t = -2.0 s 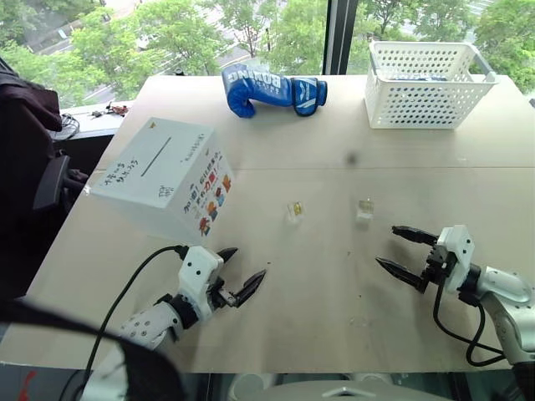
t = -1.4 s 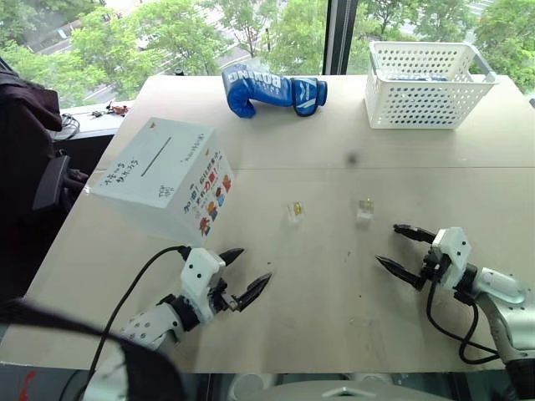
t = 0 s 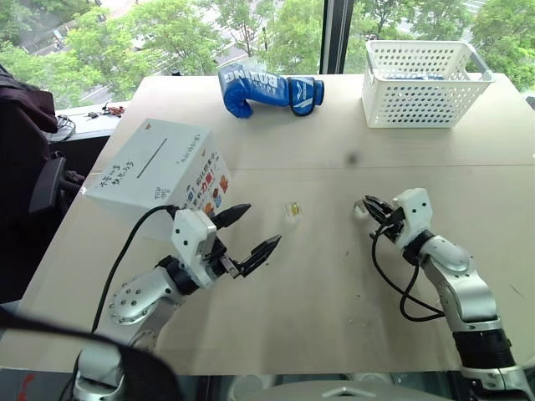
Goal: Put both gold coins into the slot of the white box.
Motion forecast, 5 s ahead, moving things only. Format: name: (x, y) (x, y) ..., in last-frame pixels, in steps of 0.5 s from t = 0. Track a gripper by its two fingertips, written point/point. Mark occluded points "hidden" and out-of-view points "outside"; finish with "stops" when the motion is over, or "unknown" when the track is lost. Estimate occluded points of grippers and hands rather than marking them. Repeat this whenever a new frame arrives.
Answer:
gold coin: (365, 203) (355, 191) (328, 186) (315, 188) (315, 189) (316, 189) (316, 190) (301, 175) (201, 12) (132, 107) (114, 165)
left gripper: (252, 205)/(282, 235) (266, 199)/(294, 219) (287, 179)/(294, 180) (305, 183)/(309, 182) (308, 185)/(311, 183) (309, 185)/(312, 183) (310, 185)/(313, 183) (297, 170)/(300, 168) (195, 3)/(200, 3) (130, 100)/(135, 101) (113, 158)/(117, 159)
right gripper: (365, 196)/(362, 200) (359, 185)/(356, 188) (332, 178)/(330, 181) (318, 179)/(317, 183) (319, 180)/(316, 183) (319, 180)/(316, 183) (319, 180)/(317, 183) (331, 180)/(329, 186) (327, 140)/(316, 175) (302, 131)/(294, 171) (293, 134)/(287, 175)

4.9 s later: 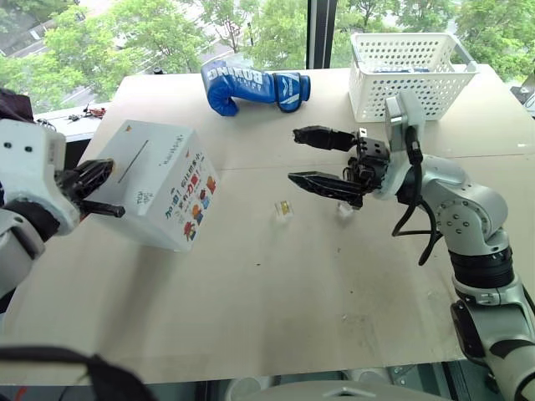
gold coin: (110, 166) (129, 159) hidden hidden hidden hidden hidden hidden hidden hidden hidden
gold coin: (284, 207) (286, 207) (284, 207) (280, 208) (280, 208) (279, 208) (276, 208) (263, 197) (251, 205) (255, 207) (258, 207)
left gripper: (110, 160)/(114, 161) (129, 150)/(132, 152) (130, 155)/(145, 157) (141, 120)/(182, 133) (198, 216)/(232, 234) (202, 243)/(236, 261) (199, 244)/(233, 261) (213, 222)/(243, 233) (231, 205)/(243, 210) (245, 204)/(250, 205) (249, 203)/(253, 202)
right gripper: (293, 134)/(288, 175) (293, 134)/(287, 175) (296, 135)/(290, 178) (289, 161)/(277, 200) (281, 184)/(264, 214) (280, 197)/(267, 218) (276, 204)/(272, 211) (266, 193)/(261, 199) (255, 200)/(249, 207) (259, 201)/(252, 209) (262, 199)/(254, 216)

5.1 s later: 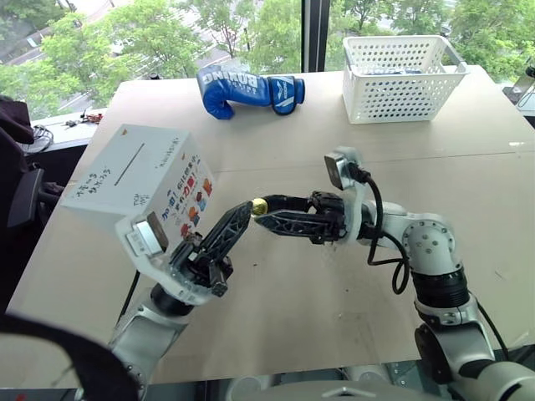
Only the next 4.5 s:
gold coin: (258, 207) (224, 167) (162, 137) (107, 137) (109, 158) (112, 161) (118, 161) hidden hidden hidden
left gripper: (249, 202)/(252, 201) (214, 161)/(217, 160) (151, 128)/(156, 128) (98, 127)/(104, 129) (104, 149)/(109, 151) (108, 153)/(112, 155) (115, 154)/(118, 155) (109, 143)/(132, 148) (92, 117)/(146, 126) (237, 218)/(271, 235)
right gripper: (262, 199)/(254, 219) (264, 193)/(264, 208) (263, 156)/(262, 177) (259, 126)/(256, 154) (261, 127)/(257, 156) (261, 125)/(256, 153) (262, 120)/(255, 146) (265, 120)/(259, 147) (270, 124)/(265, 151) (353, 199)/(345, 222)

